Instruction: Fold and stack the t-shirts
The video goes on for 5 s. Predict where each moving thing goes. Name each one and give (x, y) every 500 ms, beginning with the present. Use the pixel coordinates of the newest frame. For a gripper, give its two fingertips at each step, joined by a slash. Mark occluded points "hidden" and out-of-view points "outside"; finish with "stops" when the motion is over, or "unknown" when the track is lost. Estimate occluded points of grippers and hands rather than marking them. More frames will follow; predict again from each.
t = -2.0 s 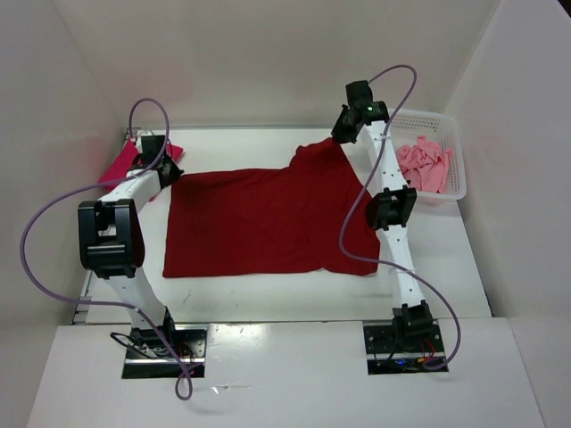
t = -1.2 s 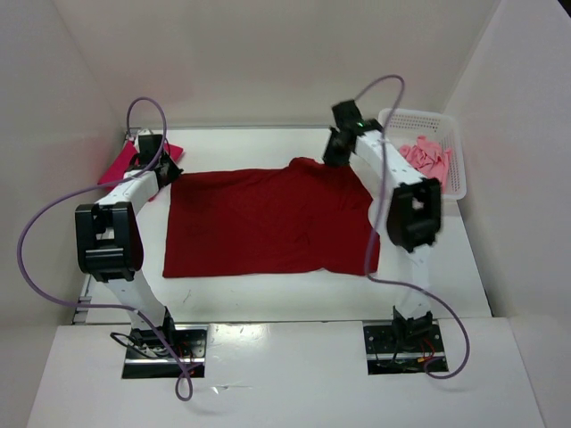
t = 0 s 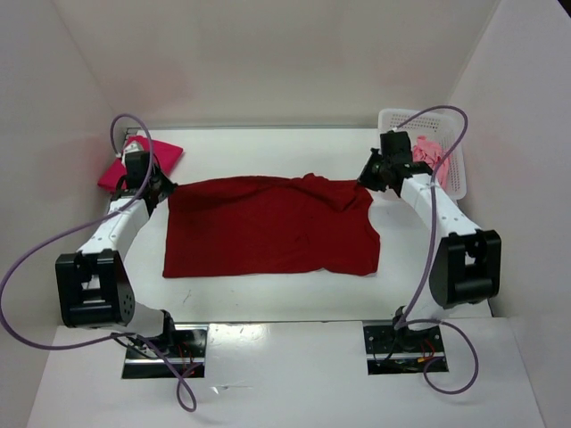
robot's left gripper: (171, 186)/(171, 186) (170, 197)/(170, 197) (173, 199)/(173, 199) (173, 199)/(173, 199) (173, 200)/(173, 200) (174, 200)/(174, 200) (174, 200)/(174, 200) (173, 200)/(173, 200) (166, 205)/(166, 205) (159, 212)/(165, 207) (172, 200)/(178, 196)
robot's right gripper: (357, 182)/(357, 182) (353, 200)/(358, 203) (345, 192)/(353, 197) (348, 190)/(354, 195) (350, 194)/(357, 199) (347, 200)/(348, 201) (348, 195)/(348, 195) (356, 183)/(356, 183) (376, 214)/(376, 214) (370, 228)/(370, 228) (372, 224)/(375, 227)

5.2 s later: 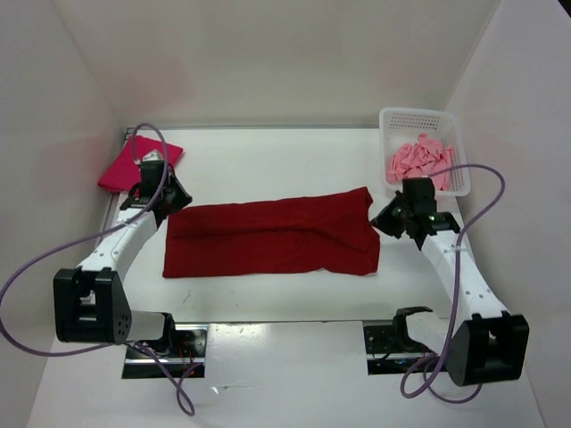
robot's left gripper: (183, 200)/(188, 197) (199, 216)/(204, 214) (200, 218)/(205, 216) (202, 217)/(206, 215) (203, 216)/(207, 214) stops
robot's right gripper: (371, 222)/(371, 222) (328, 206)/(332, 207) (318, 205)/(326, 207) (320, 216)/(326, 219) (323, 219)/(323, 219) (313, 233)/(313, 233) (322, 214)/(327, 215) (322, 217)/(330, 218) (322, 219)/(322, 219) (318, 217)/(322, 218) (319, 211)/(326, 213)

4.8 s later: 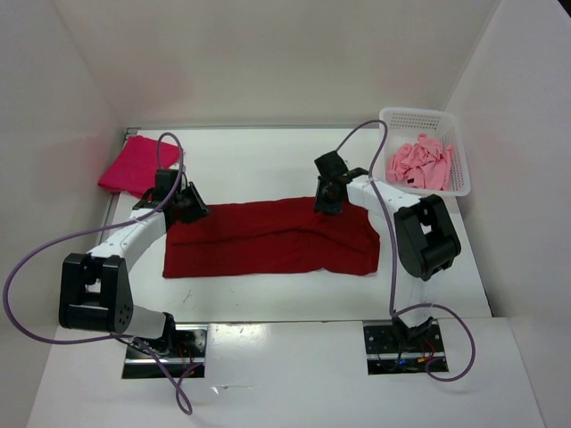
dark red t-shirt: (273, 236) (273, 236) (273, 236) (273, 236) (273, 236) (273, 237) (273, 237) (273, 237) (273, 237) (270, 235) (254, 216)
robot's left gripper: (206, 214)/(210, 212) (206, 214)/(210, 211) (206, 213)/(210, 211) (206, 213)/(210, 211) (206, 213)/(211, 211) (207, 213)/(212, 211) (210, 212)/(214, 210) (219, 207)/(223, 205) (226, 239)/(230, 236) (208, 228)/(211, 225) (217, 214)/(221, 212)
robot's right gripper: (317, 211)/(324, 212) (320, 213)/(327, 215) (323, 218)/(324, 218) (322, 219)/(322, 219) (311, 247)/(311, 247) (314, 238)/(314, 238) (329, 251)/(329, 251) (337, 245)/(337, 245) (338, 251)/(338, 251) (321, 227)/(321, 227) (276, 161)/(276, 161)

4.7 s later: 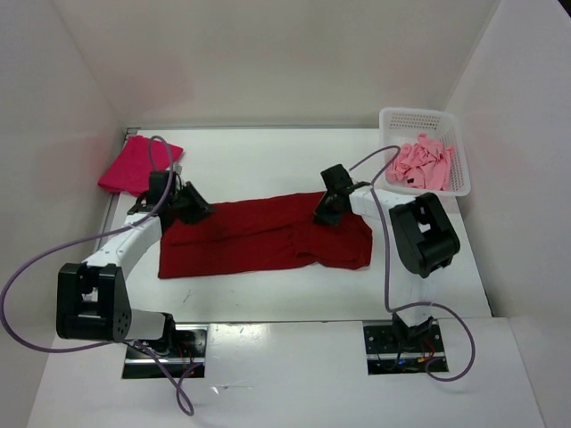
dark red t-shirt: (268, 233) (245, 205) (240, 199) (240, 199) (242, 205) (256, 215) (282, 225) (282, 225) (272, 217) (265, 211) (265, 211)
robot's left gripper: (212, 213)/(216, 211) (216, 215)/(221, 213) (221, 196)/(223, 196) (211, 208)/(221, 205) (209, 203)/(222, 199) (219, 199)/(232, 194) (240, 184)/(253, 180) (250, 169)/(258, 167) (246, 156)/(246, 156) (216, 181)/(230, 172) (216, 259)/(228, 250)
robot's right gripper: (316, 221)/(316, 221) (273, 149)/(275, 150) (268, 196)/(278, 199) (225, 256)/(234, 260) (209, 251)/(209, 251) (270, 270)/(270, 270) (316, 258)/(321, 261) (316, 261)/(320, 264) (316, 268)/(321, 271) (316, 270)/(322, 273) (305, 280)/(315, 285)

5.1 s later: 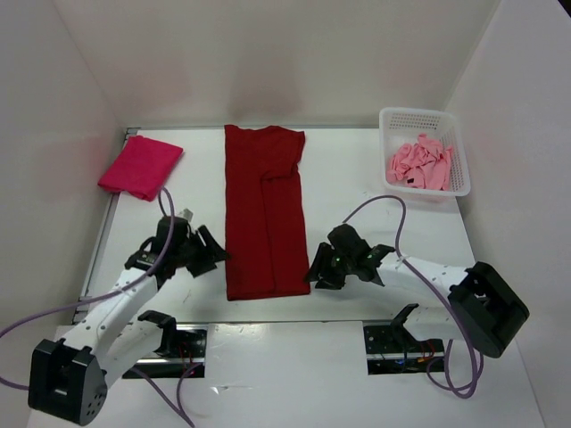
dark red t-shirt: (265, 211) (265, 211) (265, 209) (265, 207) (265, 202) (264, 186) (263, 181) (263, 179) (263, 178) (263, 178) (270, 187)
robot's left gripper: (217, 265)/(230, 256) (222, 296)/(233, 287) (226, 294)/(231, 290) (233, 290)/(233, 290) (232, 256)/(232, 256) (227, 206)/(227, 206) (231, 190)/(231, 190) (219, 182)/(235, 174) (246, 211)/(251, 208) (229, 230)/(239, 224) (220, 235)/(232, 226)
robot's right gripper: (304, 280)/(315, 285) (302, 283)/(311, 287) (303, 288)/(307, 290) (306, 289)/(306, 289) (303, 252)/(303, 252) (296, 202)/(296, 202) (296, 188)/(296, 188) (294, 177)/(298, 179) (278, 192)/(278, 192) (287, 215)/(287, 215) (297, 227)/(300, 228)

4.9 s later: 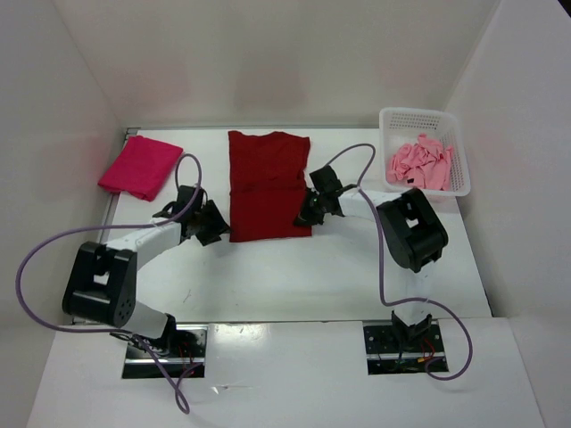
dark red t-shirt: (269, 186) (272, 190) (273, 192) (273, 192) (274, 192) (276, 193) (276, 197) (275, 212) (274, 199) (276, 189) (277, 179)
robot's left gripper: (221, 237)/(231, 230) (222, 242)/(234, 234) (231, 250)/(241, 244) (236, 247)/(238, 246) (236, 241)/(237, 241) (238, 245)/(244, 242) (243, 248)/(243, 248) (234, 251)/(234, 251) (232, 194)/(232, 194) (235, 168)/(235, 168) (220, 158)/(235, 149)
robot's right gripper: (294, 223)/(294, 223) (303, 227)/(311, 230) (314, 236)/(323, 242) (312, 238)/(313, 238) (316, 240)/(316, 240) (317, 241)/(317, 241) (318, 245)/(318, 245) (322, 243)/(322, 243) (315, 183)/(315, 183) (310, 159)/(310, 159) (312, 142)/(318, 146)

